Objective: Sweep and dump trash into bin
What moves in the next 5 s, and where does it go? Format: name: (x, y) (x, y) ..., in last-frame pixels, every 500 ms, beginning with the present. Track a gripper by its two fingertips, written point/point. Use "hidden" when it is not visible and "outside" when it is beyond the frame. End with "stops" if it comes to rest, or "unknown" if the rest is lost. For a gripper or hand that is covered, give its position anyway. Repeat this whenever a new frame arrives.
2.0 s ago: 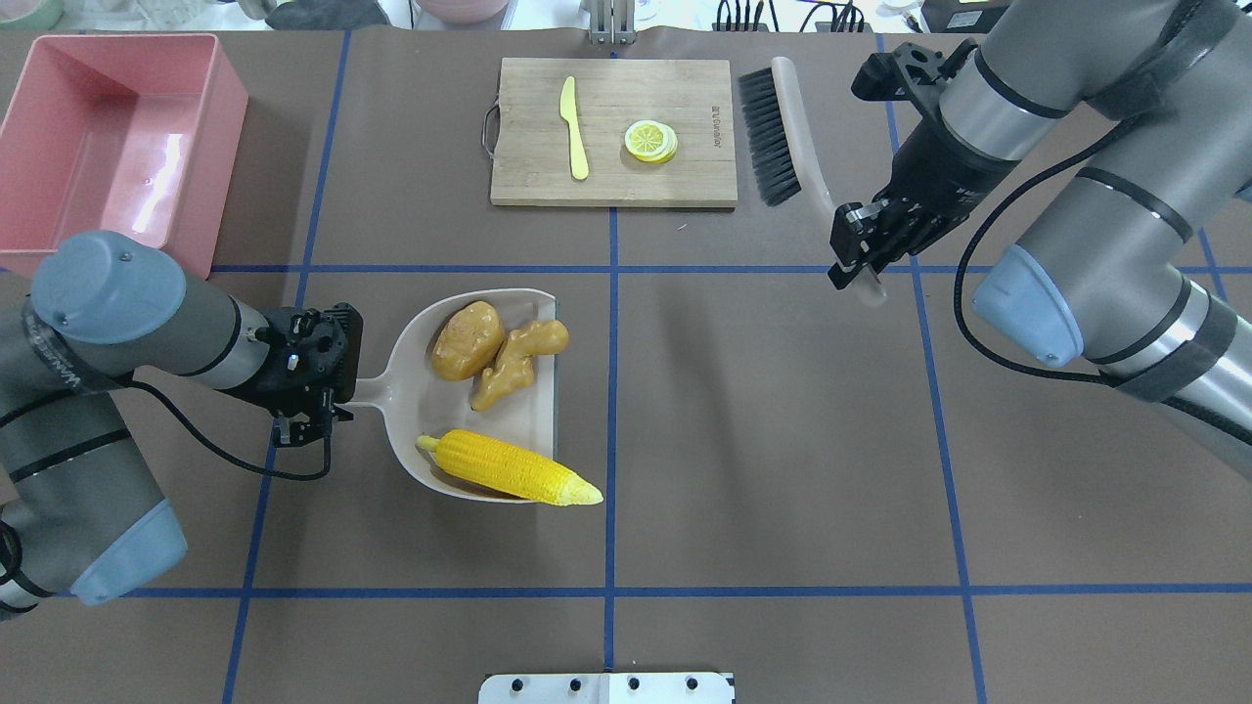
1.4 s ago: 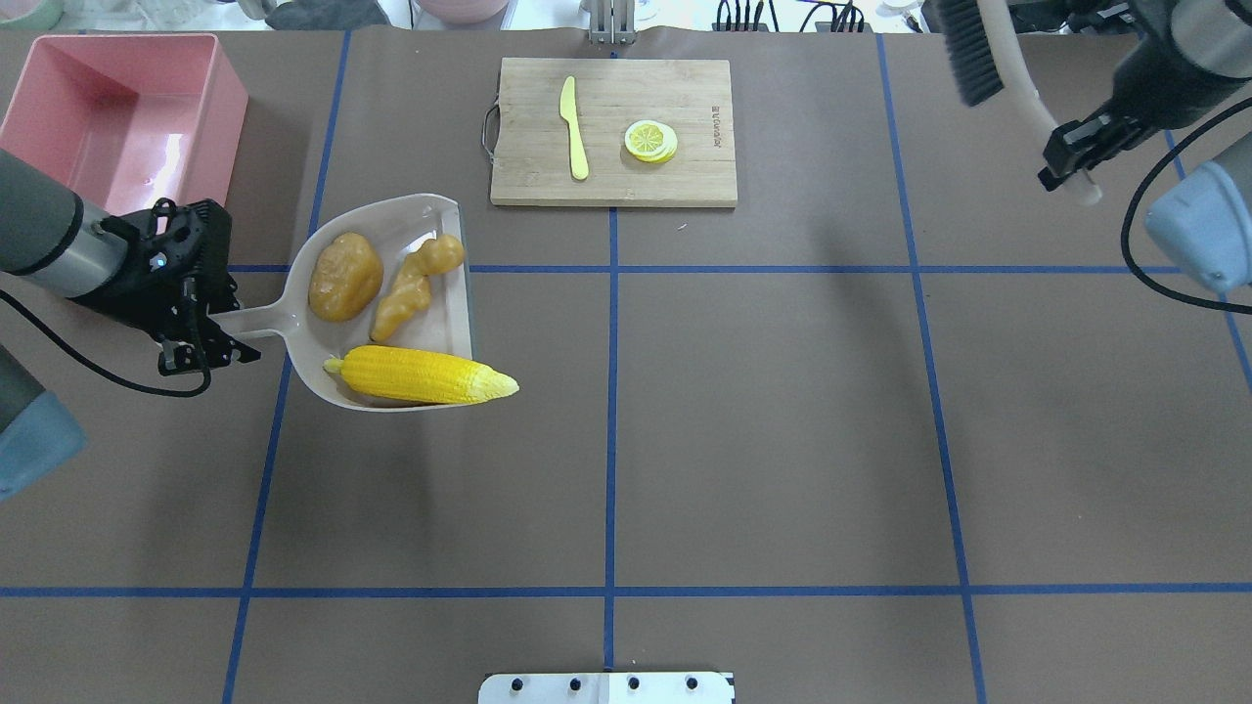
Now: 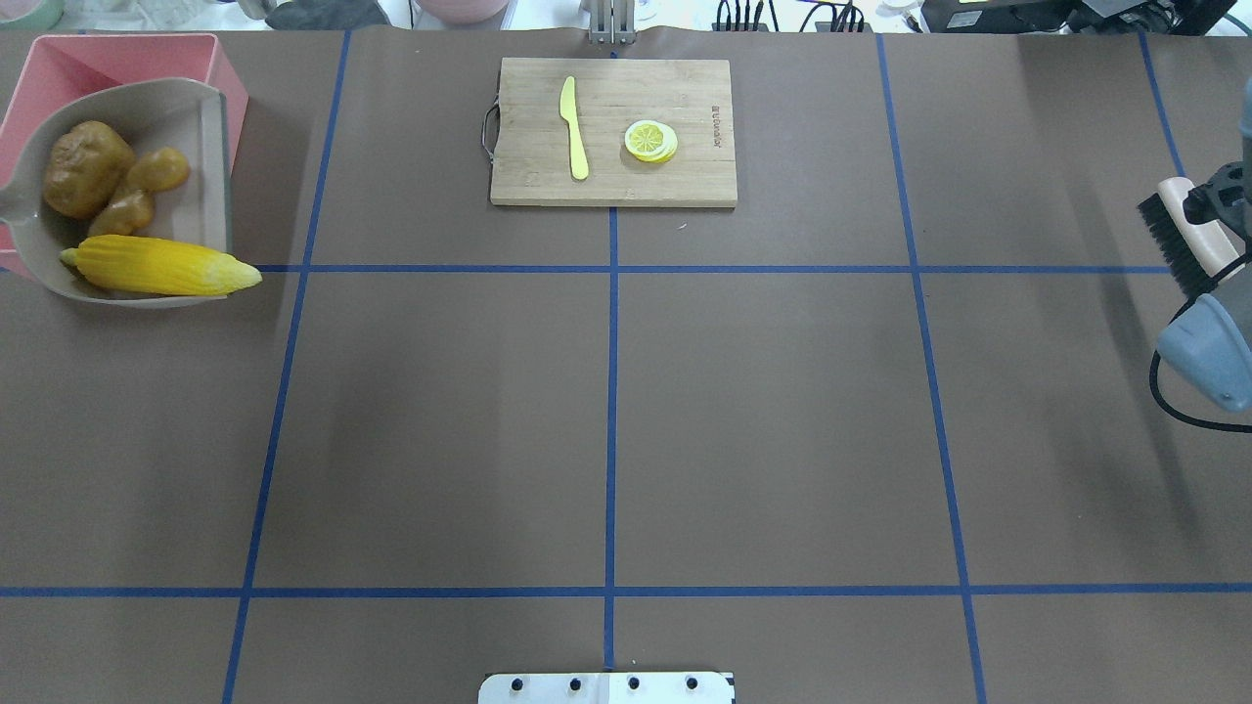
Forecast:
white dustpan: (110, 194) (49, 160) (23, 121) (18, 117) (12, 114) (10, 113) (9, 113) (6, 113) (6, 110) (6, 98) (12, 80)
white brush with black bristles: (1199, 250) (1221, 281) (1244, 308) (1237, 320) (1231, 331) (1221, 338) (1215, 341) stops
yellow corn cob: (160, 266) (86, 232) (34, 187) (22, 182) (9, 176) (7, 179) (5, 185) (2, 195) (2, 188) (4, 172) (15, 166)
brown potato: (86, 168) (23, 139) (0, 102) hidden hidden hidden hidden hidden hidden hidden hidden
tan ginger root: (137, 192) (68, 160) (26, 120) (16, 112) (5, 104) (1, 101) (0, 108) (0, 122) (0, 116) (0, 104) (20, 114)
robot's right gripper: outside outside outside outside outside outside outside (1242, 457)/outside (1215, 448)/outside (1212, 399)/outside outside

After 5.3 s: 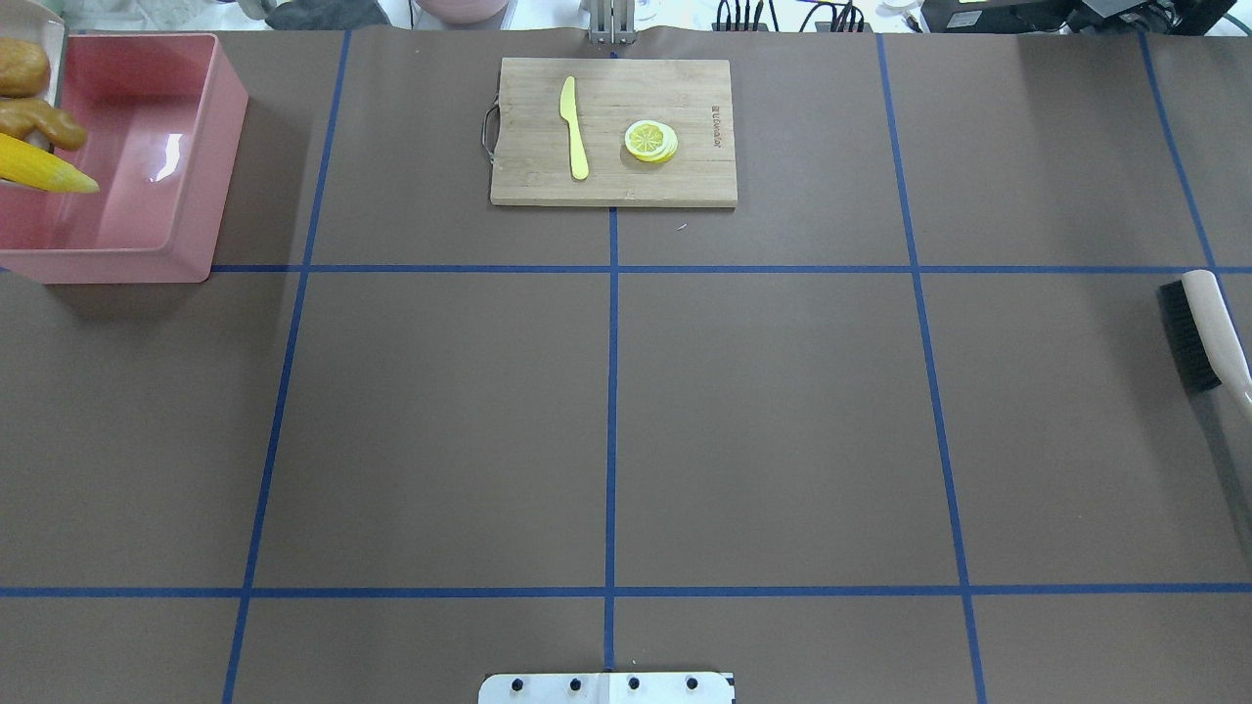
white dustpan: (16, 68) (24, 73) hidden hidden hidden hidden hidden hidden hidden hidden (228, 40)
yellow corn cob: (22, 162) (83, 178) (103, 195) (99, 213) (94, 231) stops
brown potato: (14, 66) (130, 127) (172, 147) stops
tan ginger root: (33, 121) (124, 170) (155, 187) stops
robot's left gripper: outside outside outside outside outside outside outside outside outside outside (73, 91)/(84, 114)

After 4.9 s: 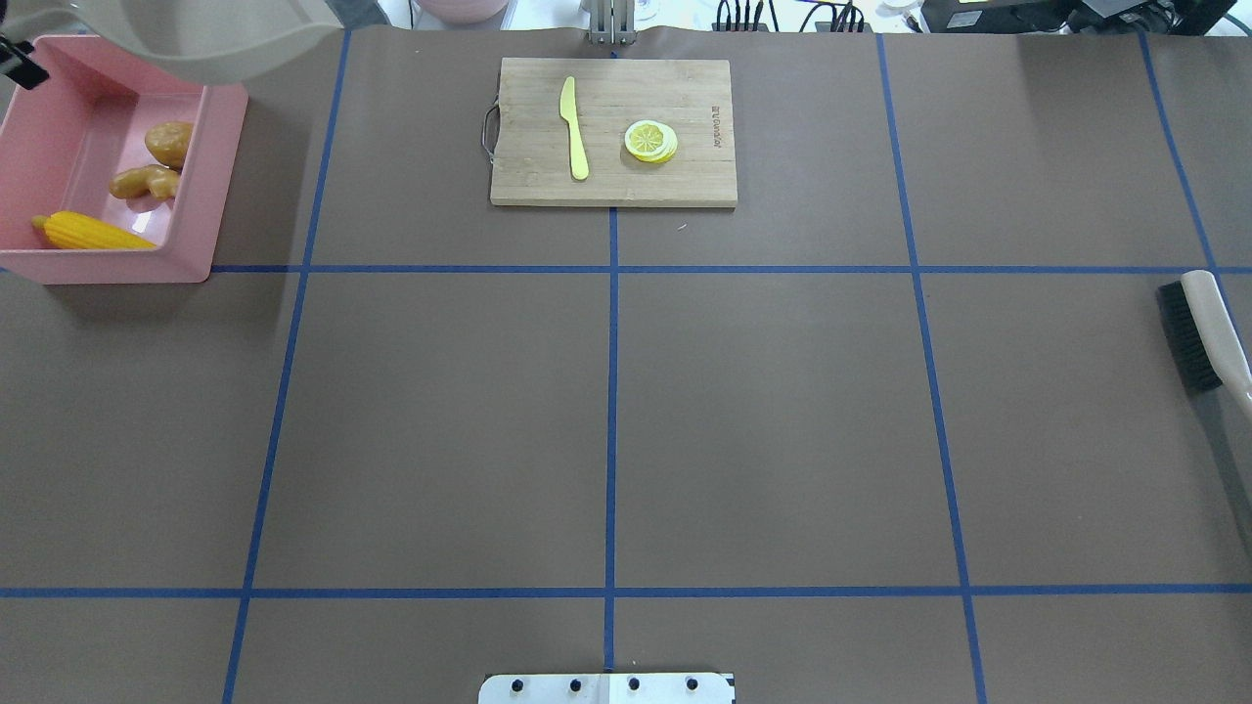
white dustpan: (200, 16) (354, 148) (444, 294) (467, 385) (457, 392) (447, 398) stops
robot's left gripper: (35, 68)/(47, 90) (215, 196)/(218, 220) (319, 304)/(316, 329) (348, 375)/(343, 400) (326, 393)/(320, 416) (333, 391)/(327, 413) (340, 376)/(328, 423) (334, 354)/(316, 422) (236, 261)/(233, 330) (45, 144)/(83, 203) outside

